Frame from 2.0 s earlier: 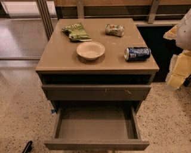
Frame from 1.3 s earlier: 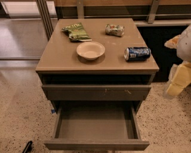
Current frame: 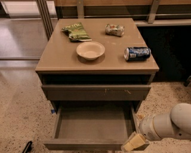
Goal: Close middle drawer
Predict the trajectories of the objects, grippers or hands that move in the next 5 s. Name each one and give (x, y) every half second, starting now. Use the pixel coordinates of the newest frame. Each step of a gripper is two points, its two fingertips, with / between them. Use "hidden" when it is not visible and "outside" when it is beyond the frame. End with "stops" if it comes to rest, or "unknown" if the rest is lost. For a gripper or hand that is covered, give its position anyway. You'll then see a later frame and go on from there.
robot gripper: (124, 149)/(136, 116) (124, 139)/(132, 119) (125, 132)/(128, 123) (126, 129)/(127, 126) (125, 129)/(126, 126) (120, 136)/(121, 133) (116, 141)/(116, 138) (117, 140)/(117, 138) (117, 139)/(118, 137) (118, 140)/(118, 138) (118, 143)/(119, 141)

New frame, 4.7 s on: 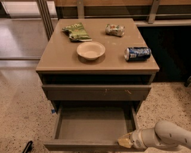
grey wooden drawer: (96, 126) (96, 126) (96, 126) (96, 125) (96, 125) (96, 124) (96, 123) (96, 122) (96, 122) (96, 121) (96, 119)
robot gripper: (118, 141)/(118, 139) (119, 144)/(119, 142) (119, 145)/(119, 143) (118, 145)/(118, 143) (118, 145)/(118, 143) (118, 144)/(118, 142) (117, 143)/(118, 141) (118, 144)/(118, 142) (119, 147)/(119, 145) (119, 147)/(119, 145) (116, 142)/(117, 140)

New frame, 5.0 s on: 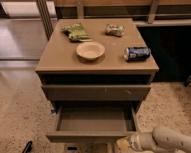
grey wooden drawer: (96, 119) (97, 117) (97, 114) (97, 111) (97, 107) (97, 107) (97, 105) (97, 103) (97, 102) (97, 100) (97, 99)
robot gripper: (116, 142)/(117, 140) (114, 139)/(114, 138) (113, 136)/(113, 135) (112, 133)/(112, 131) (113, 129)/(113, 128) (114, 126)/(114, 124) (117, 123)/(117, 121) (119, 120)/(119, 118) (121, 118)/(121, 116) (122, 115)/(122, 113) (123, 114)/(123, 112)

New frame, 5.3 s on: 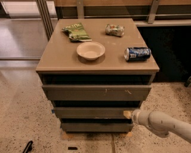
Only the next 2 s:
robot gripper: (124, 113)/(124, 111) (126, 114)/(127, 113) (127, 120)/(127, 118) (125, 120)/(126, 118) (122, 121)/(122, 119)

